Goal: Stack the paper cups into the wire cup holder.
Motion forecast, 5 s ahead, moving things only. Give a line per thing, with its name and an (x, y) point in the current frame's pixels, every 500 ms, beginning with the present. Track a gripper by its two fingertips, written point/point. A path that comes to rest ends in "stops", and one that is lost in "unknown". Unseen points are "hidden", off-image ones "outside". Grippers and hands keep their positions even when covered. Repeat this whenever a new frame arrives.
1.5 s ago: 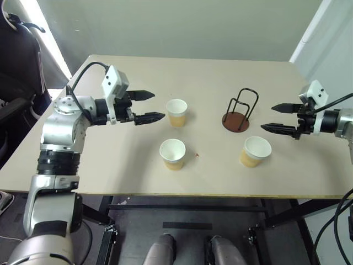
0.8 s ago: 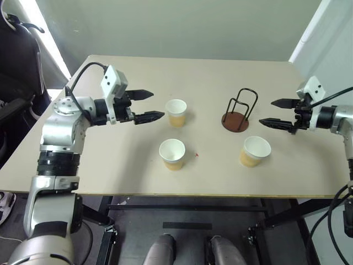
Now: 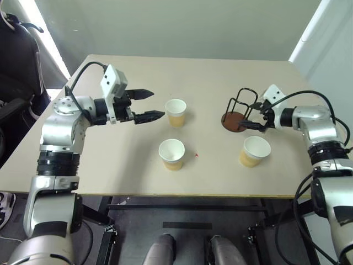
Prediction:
wire cup holder with wooden base: (239, 113) (238, 113) (238, 114) (222, 134) (215, 145) (212, 146) stops
left gripper: (154, 94)/(165, 113) (155, 94)/(165, 113) (155, 94)/(165, 114) (159, 99)/(167, 119) (162, 108)/(169, 128) (160, 120)/(161, 143) (161, 123)/(161, 146) (162, 126)/(161, 149) (165, 137)/(162, 162) (166, 144)/(161, 169) (166, 150)/(162, 170)
right gripper: (249, 106)/(238, 123) (245, 111)/(239, 121) (242, 115)/(240, 118) (229, 135)/(228, 138) (223, 146)/(222, 149) (221, 147)/(220, 151) (223, 143)/(223, 150) (226, 134)/(227, 152) (237, 114)/(234, 131) (239, 113)/(237, 132) (240, 115)/(237, 134)

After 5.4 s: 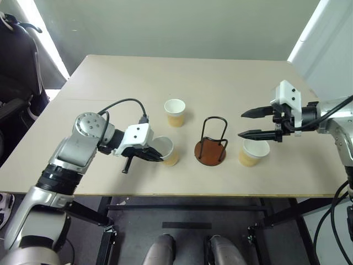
yellow and white paper cup: (165, 151) (176, 134) (187, 118) (199, 105) (208, 110) (209, 117) (212, 123) (217, 140) stops
left gripper: (163, 156)/(163, 160) (172, 137)/(174, 142) (182, 118)/(185, 124) (192, 103)/(197, 110) (201, 108)/(206, 114) (204, 115)/(208, 121) (207, 116)/(210, 126) (205, 107)/(204, 133) (182, 94)/(182, 120) (176, 98)/(175, 123) (175, 99)/(175, 122)
right gripper: (241, 116)/(238, 135) (250, 116)/(246, 135) (258, 117)/(254, 136) (269, 114)/(264, 134) (266, 117)/(262, 137) (265, 118)/(261, 138) (265, 119)/(261, 139) (265, 117)/(260, 137) (262, 106)/(255, 125) (261, 104)/(254, 124) (255, 106)/(250, 127)

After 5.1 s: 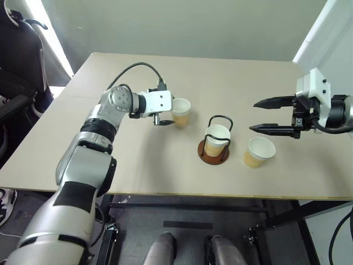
yellow and white paper cup: (180, 113) (179, 113) (178, 115) (217, 74) (232, 81) (220, 112) (220, 116) (217, 116) (217, 124) (218, 137) (218, 137)
left gripper: (175, 99)/(175, 122) (177, 112)/(178, 123) (178, 120)/(179, 124) (214, 77)/(218, 84) (224, 82)/(229, 91) (213, 111)/(216, 119) (215, 116)/(216, 124) (212, 117)/(213, 124) (212, 124)/(208, 132) (223, 109)/(213, 135) (206, 79)/(203, 108)
right gripper: (253, 106)/(249, 128) (253, 105)/(248, 128) (254, 108)/(250, 130) (261, 119)/(258, 140) (257, 125)/(255, 146) (256, 125)/(253, 146) (256, 128)/(253, 149) (256, 127)/(253, 148) (257, 128)/(254, 149) (259, 126)/(255, 147) (261, 142)/(259, 162)

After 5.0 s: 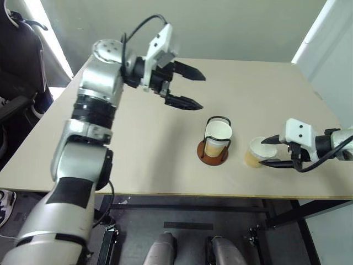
yellow and white paper cup: (260, 152) (259, 151) (255, 150) (254, 150) (254, 150) (250, 140) (245, 123) (239, 106) (230, 116) (223, 123) (219, 126)
left gripper: (206, 79)/(203, 108) (197, 92)/(194, 119) (173, 114)/(167, 139) (171, 114)/(166, 138) (171, 113)/(166, 137) (171, 113)/(166, 137) (171, 114)/(166, 138) (171, 115)/(167, 139) (171, 114)/(167, 138) (172, 113)/(167, 137) (166, 104)/(166, 127)
right gripper: (261, 142)/(259, 162) (255, 148)/(255, 161) (255, 153)/(255, 157) (254, 153)/(255, 160) (253, 152)/(255, 163) (251, 142)/(250, 155) (248, 126)/(242, 138) (245, 109)/(235, 120) (235, 119)/(227, 130) (228, 127)/(223, 137) (240, 117)/(231, 128)

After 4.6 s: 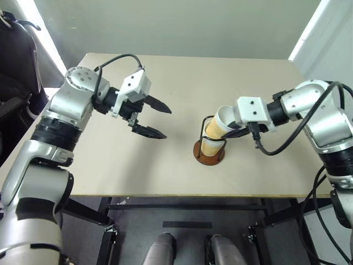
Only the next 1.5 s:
yellow and white paper cup: (222, 123) (219, 127) (215, 130) (213, 133)
left gripper: (172, 113)/(167, 137) (165, 102)/(166, 125) (158, 92)/(165, 112) (147, 79)/(161, 97)
right gripper: (227, 126)/(221, 137) (243, 115)/(233, 125) (258, 104)/(246, 113) (270, 97)/(254, 104)

